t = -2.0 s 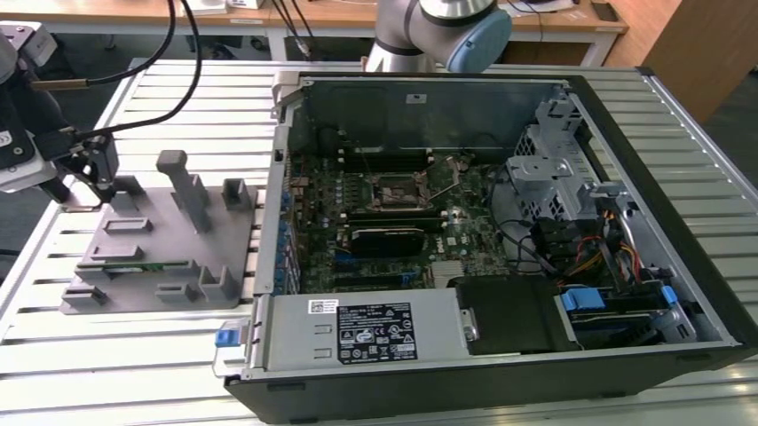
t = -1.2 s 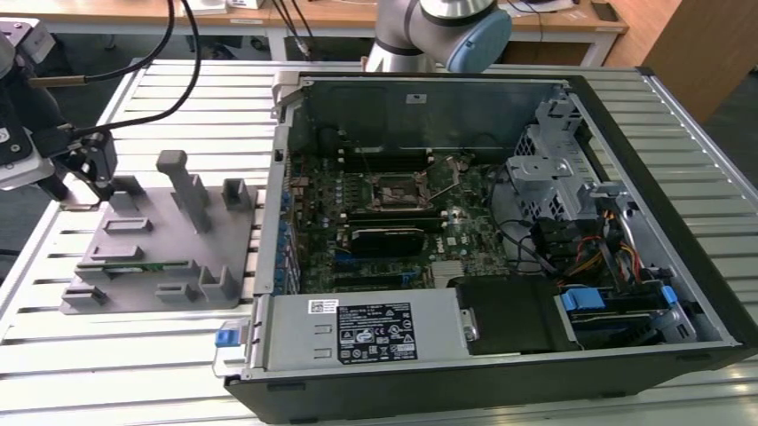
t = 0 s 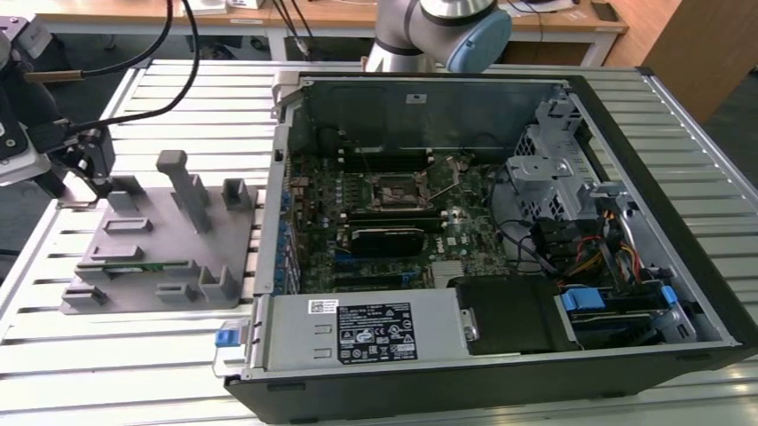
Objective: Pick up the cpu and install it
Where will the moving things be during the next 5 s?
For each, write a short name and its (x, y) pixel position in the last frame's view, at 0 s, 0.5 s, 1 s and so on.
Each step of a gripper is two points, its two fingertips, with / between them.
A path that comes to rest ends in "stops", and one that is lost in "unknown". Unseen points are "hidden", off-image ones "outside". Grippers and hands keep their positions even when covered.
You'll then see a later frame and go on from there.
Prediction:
silver square CPU chip: (77, 192) (76, 191) (75, 190) (74, 188) (73, 187) (72, 186) (71, 185) (70, 183) (69, 182) (68, 181) (65, 178)
gripper: (106, 197)/(67, 197) (106, 196)/(66, 196) (105, 195)/(66, 195) (104, 194)/(64, 194) (103, 193)/(64, 193) (102, 191)/(62, 191) (101, 190)/(61, 190) (100, 188)/(60, 188) (99, 187)/(59, 187) stops

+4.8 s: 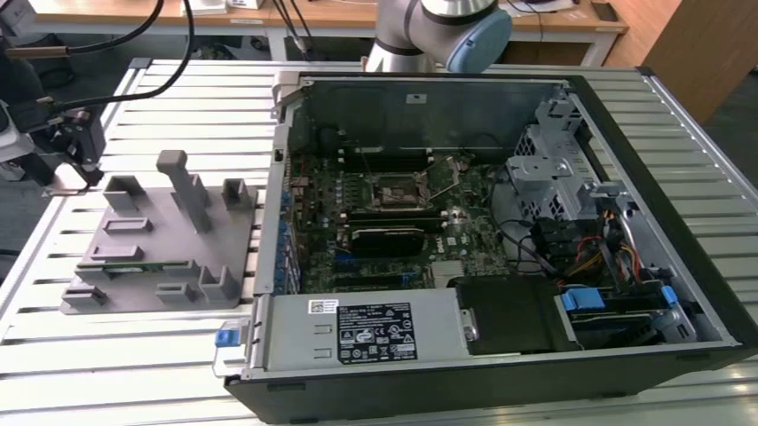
silver square CPU chip: (66, 180) (62, 175) (55, 167) (43, 151) (31, 136) (20, 121) (15, 109) (35, 108) (59, 107) (83, 106) (100, 104)
gripper: (97, 185)/(57, 185) (95, 181)/(54, 181) (90, 174)/(47, 173) (81, 161)/(37, 160) (71, 146)/(26, 145) (60, 128)/(13, 127) (54, 116)/(6, 115) (76, 115)/(28, 114) (100, 114)/(53, 113) (119, 113)/(73, 112) (136, 112)/(90, 111)

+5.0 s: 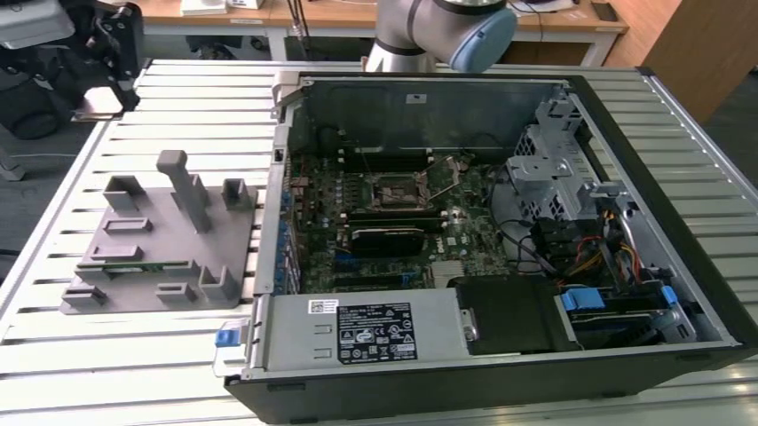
silver square CPU chip: (100, 104) (118, 103) (135, 101) (153, 101) (181, 101) (204, 101) (226, 101) (245, 101) (268, 101) (292, 102) (314, 102)
gripper: (136, 112)/(90, 111) (154, 110)/(108, 109) (169, 109)/(124, 108) (184, 109)/(140, 108) (207, 109)/(164, 108) (230, 110)/(187, 109) (252, 109)/(209, 108) (273, 110)/(232, 109) (294, 111)/(253, 110) (315, 112)/(275, 111) (335, 112)/(296, 111)

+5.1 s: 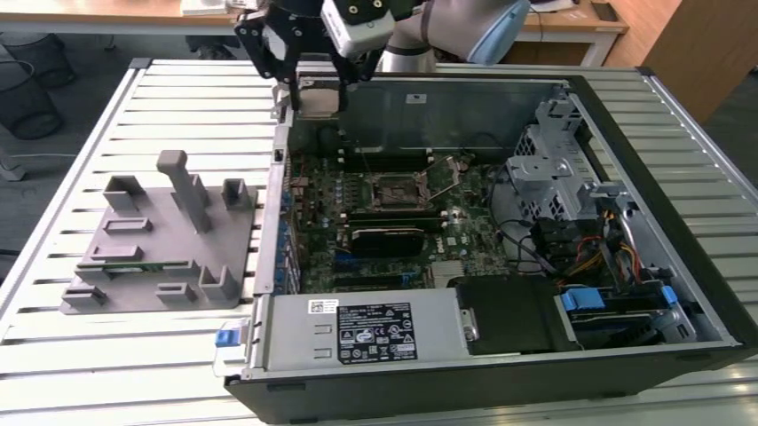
silver square CPU chip: (319, 102) (335, 101) (352, 100) (364, 99) (371, 98) (379, 98) (387, 97) (392, 97) stops
gripper: (339, 112)/(299, 111) (356, 110)/(317, 109) (371, 109)/(333, 108) (385, 107)/(348, 107) (399, 106)/(362, 105) (409, 106)/(372, 105) (410, 106)/(373, 105) (410, 106)/(373, 104) stops

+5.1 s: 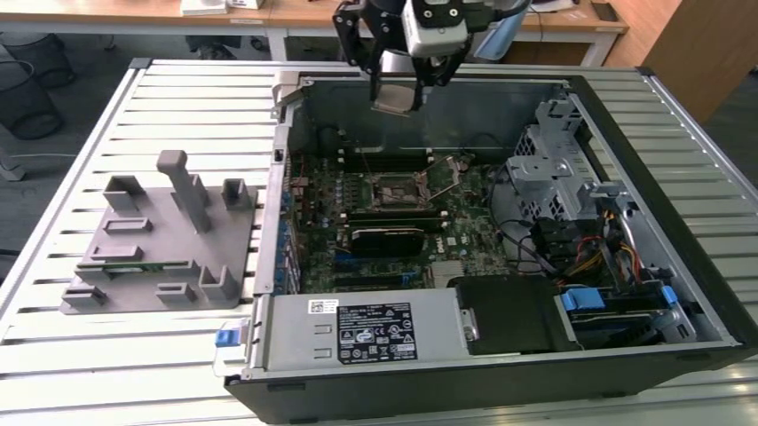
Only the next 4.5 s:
gripper: (414, 111)/(378, 103) (414, 113)/(380, 103) (415, 115)/(382, 103) (415, 117)/(383, 103) (416, 118)/(385, 103) (416, 120)/(387, 103) (416, 121)/(388, 104) (416, 123)/(390, 104) stops

